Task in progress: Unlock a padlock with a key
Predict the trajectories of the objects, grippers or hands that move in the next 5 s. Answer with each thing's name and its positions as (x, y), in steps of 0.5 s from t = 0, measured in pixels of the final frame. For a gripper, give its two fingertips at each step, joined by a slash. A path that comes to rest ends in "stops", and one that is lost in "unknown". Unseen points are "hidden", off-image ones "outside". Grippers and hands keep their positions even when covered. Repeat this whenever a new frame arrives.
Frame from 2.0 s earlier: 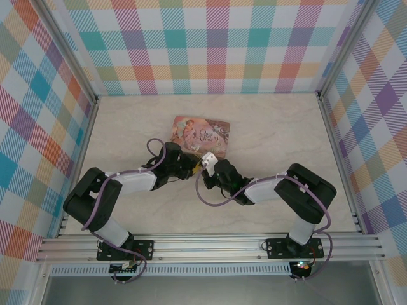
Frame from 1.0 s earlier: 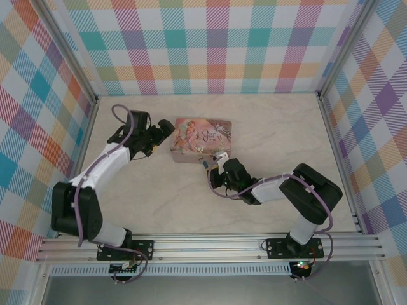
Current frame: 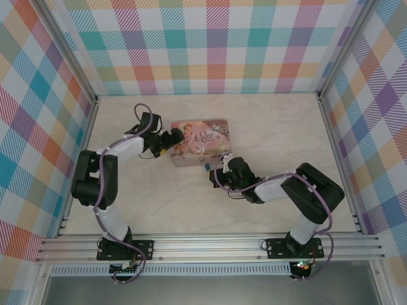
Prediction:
robot's left gripper: (165, 147)/(182, 138) (165, 162)/(181, 152) (169, 145)/(186, 138) (191, 144)/(207, 140) (193, 146)/(210, 142) (192, 149)/(210, 145) (187, 141)/(206, 136) (160, 129)/(179, 123) (165, 132)/(182, 129) (163, 135)/(181, 132) (163, 135)/(181, 132)
robot's right gripper: (212, 170)/(212, 170) (216, 170)/(216, 170) (216, 169)/(216, 169) (216, 169)/(216, 169) (216, 170)/(216, 170) (217, 170)/(219, 170) (224, 169)/(232, 170) (210, 160)/(223, 159) (207, 157)/(217, 157) (206, 158)/(213, 158) (206, 158)/(212, 157)

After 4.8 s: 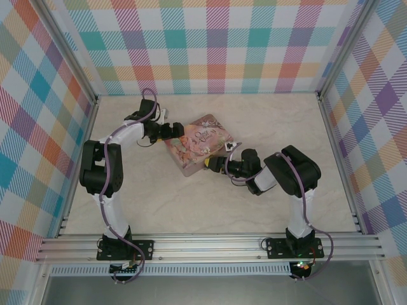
small blue padlock: (207, 165) (207, 166) (207, 168) (208, 169) (211, 166) (214, 162) (218, 156) (224, 153) (229, 165) (235, 178) (238, 187)
small silver key: (205, 169) (205, 170) (205, 172) (207, 174) (209, 171) (211, 167) (215, 161) (220, 158) (227, 171) (234, 184) (239, 193)
robot's left gripper: (163, 135)/(181, 132) (163, 135)/(181, 132) (163, 135)/(181, 132) (163, 135)/(181, 132) (162, 137)/(180, 134) (162, 137)/(180, 135) (162, 137)/(180, 135) (161, 137)/(180, 134) (154, 122)/(174, 119) (146, 127)/(166, 124) (143, 128)/(164, 125)
robot's right gripper: (207, 158)/(212, 158) (206, 160)/(211, 159) (209, 162)/(212, 162) (211, 162)/(212, 162) (215, 160)/(215, 160) (219, 156)/(219, 156) (224, 148)/(224, 148) (230, 146)/(230, 146) (236, 154)/(236, 154) (245, 180)/(245, 180) (240, 181)/(241, 181)

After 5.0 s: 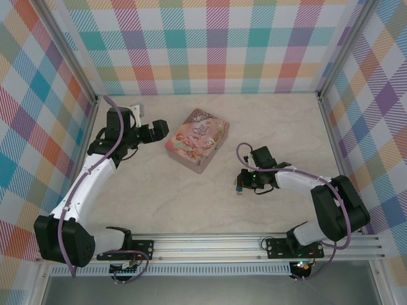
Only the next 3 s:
robot's left gripper: (143, 128)/(164, 125) (130, 132)/(153, 127) (113, 148)/(136, 140) (114, 157)/(137, 150) (116, 157)/(139, 152) (130, 152)/(152, 153) (134, 150)/(156, 153)
robot's right gripper: (240, 181)/(241, 181) (243, 169)/(254, 169) (274, 152)/(298, 154) (280, 162)/(303, 165) (270, 154)/(291, 154) (272, 144)/(294, 144) (272, 144)/(294, 144)

